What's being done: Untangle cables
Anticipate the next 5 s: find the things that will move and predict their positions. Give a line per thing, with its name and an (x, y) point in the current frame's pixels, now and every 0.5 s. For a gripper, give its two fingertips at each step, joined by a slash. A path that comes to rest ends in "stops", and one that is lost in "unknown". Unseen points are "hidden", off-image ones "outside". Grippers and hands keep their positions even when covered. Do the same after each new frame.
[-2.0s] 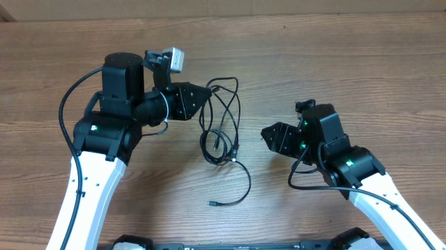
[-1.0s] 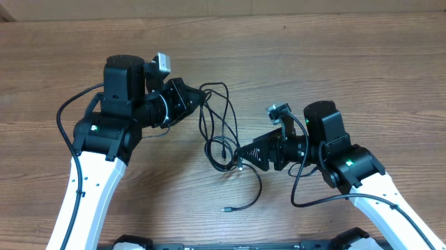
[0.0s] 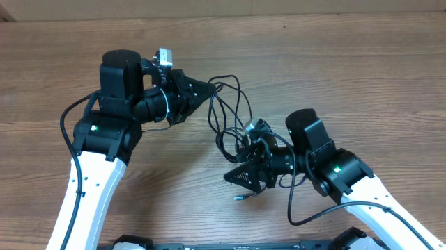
tangled black cables: (233, 131) (237, 128) (240, 125) (242, 127) (242, 135) (237, 142) (228, 153) (222, 160) (213, 169) stops
robot's left gripper: (213, 88)/(213, 88) (218, 91)/(218, 91) (226, 92)/(226, 92) (235, 92)/(235, 92) (232, 88)/(232, 88) (208, 93)/(220, 79) (195, 102)/(215, 95) (183, 108)/(211, 120) (197, 123)/(222, 144) (199, 145)/(220, 154) (199, 149)/(224, 152)
robot's right gripper: (226, 176)/(236, 158) (223, 168)/(238, 151) (223, 165)/(237, 148) (224, 157)/(233, 146) (227, 156)/(227, 156) (227, 157)/(227, 157) (227, 158)/(227, 158) (221, 173)/(221, 173) (218, 175)/(218, 175) stops

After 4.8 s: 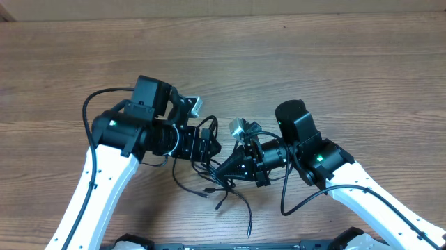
tangled black cables: (211, 169) (208, 167) (204, 165) (200, 166) (194, 168) (187, 169) (185, 171) (194, 167) (198, 166) (201, 162) (203, 158)
robot's left gripper: (194, 146)/(220, 149) (212, 149)/(216, 149) (214, 147)/(214, 147) (197, 143)/(197, 143) (182, 144)/(183, 144) (174, 150)/(175, 150) (173, 153)/(173, 153) (188, 142)/(188, 142) (195, 141)/(195, 141) (202, 135)/(202, 135) (206, 135)/(206, 134)
robot's right gripper: (217, 174)/(217, 174) (216, 173)/(216, 173) (219, 186)/(215, 163) (220, 191)/(217, 164) (217, 167)/(235, 159) (219, 164)/(237, 157) (218, 171)/(231, 168) (213, 158)/(228, 160) (214, 138)/(228, 149) (215, 135)/(229, 147) (218, 136)/(231, 147)

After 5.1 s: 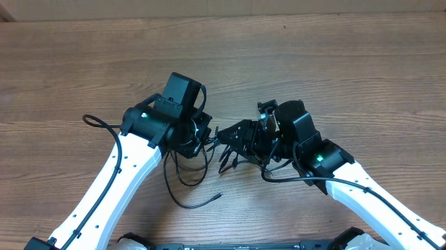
tangled black cables: (203, 158) (201, 153) (201, 154) (201, 154) (200, 154) (201, 152) (202, 152) (197, 149) (197, 149) (199, 150) (201, 148)
robot's left gripper: (207, 135)/(207, 135) (207, 135)/(207, 135) (206, 135)/(206, 134) (206, 134)/(206, 133) (206, 136)/(206, 135) (207, 136)/(207, 136) (208, 136)/(208, 136) (198, 131)/(198, 131) (195, 129)/(195, 129) (204, 131)/(205, 131) (210, 131)/(210, 131)
robot's right gripper: (220, 136)/(230, 145) (223, 138)/(228, 142) (221, 136)/(229, 142) (213, 141)/(220, 145) (219, 142)/(224, 145) (222, 142)/(224, 143) (225, 144)/(225, 144) (234, 158)/(234, 158) (226, 154)/(235, 155) (213, 142)/(223, 144) (217, 139)/(224, 141)

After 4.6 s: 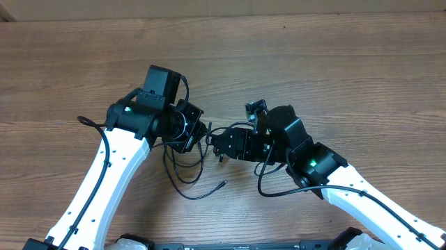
tangled black cables: (200, 150) (201, 147) (201, 144) (202, 142) (203, 143) (202, 145) (199, 146) (197, 144) (192, 142) (187, 140) (188, 132)
robot's left gripper: (207, 131)/(207, 131) (210, 131)/(211, 131) (214, 133)/(214, 132) (219, 135)/(220, 135) (221, 136)/(221, 135) (197, 137)/(197, 137) (186, 142)/(187, 142) (184, 145)/(184, 145) (181, 148)/(181, 148) (178, 139)/(178, 139) (194, 103)/(194, 103)
robot's right gripper: (214, 141)/(223, 143) (218, 138)/(225, 140) (227, 136)/(227, 136) (229, 132)/(233, 133) (229, 132)/(229, 132) (227, 132)/(227, 132) (222, 120)/(222, 120) (232, 105)/(232, 105) (232, 99)/(232, 99) (232, 117)/(247, 125) (223, 129)/(235, 138)

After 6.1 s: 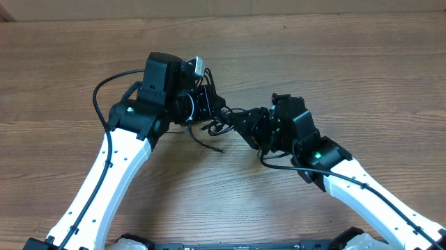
tangled black cables: (210, 116) (209, 118) (208, 120) (209, 125) (207, 127) (206, 130) (205, 132) (205, 134) (212, 122) (211, 119) (211, 118)
robot's right gripper: (231, 119)/(235, 125) (233, 121)/(233, 121) (228, 118)/(231, 124) (225, 118)/(230, 127) (225, 119)/(230, 127) (222, 122)/(226, 128) (215, 124)/(221, 134) (215, 126)/(225, 141) (220, 122)/(225, 133) (218, 121)/(223, 132) (218, 127)/(220, 130)

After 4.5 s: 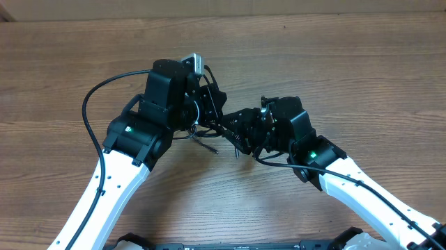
tangled black cables: (211, 119) (211, 118) (216, 120) (216, 115) (213, 106) (210, 103) (209, 108) (203, 115) (199, 119) (197, 121) (195, 123)
robot's left gripper: (224, 97)/(225, 97) (223, 97)/(223, 96) (230, 99)/(230, 99) (232, 90)/(232, 90) (221, 82)/(221, 82) (218, 85)/(219, 85) (219, 88)/(219, 88) (208, 93)/(208, 93) (190, 104)/(190, 104) (189, 112)/(189, 112) (187, 112)/(187, 112)
robot's right gripper: (218, 121)/(223, 132) (218, 127)/(220, 130) (216, 127)/(219, 134) (213, 118)/(217, 135) (214, 109)/(220, 139) (216, 115)/(216, 137) (215, 124)/(215, 124) (216, 127)/(216, 127) (210, 124)/(210, 124) (205, 121)/(205, 121) (202, 122)/(202, 122)

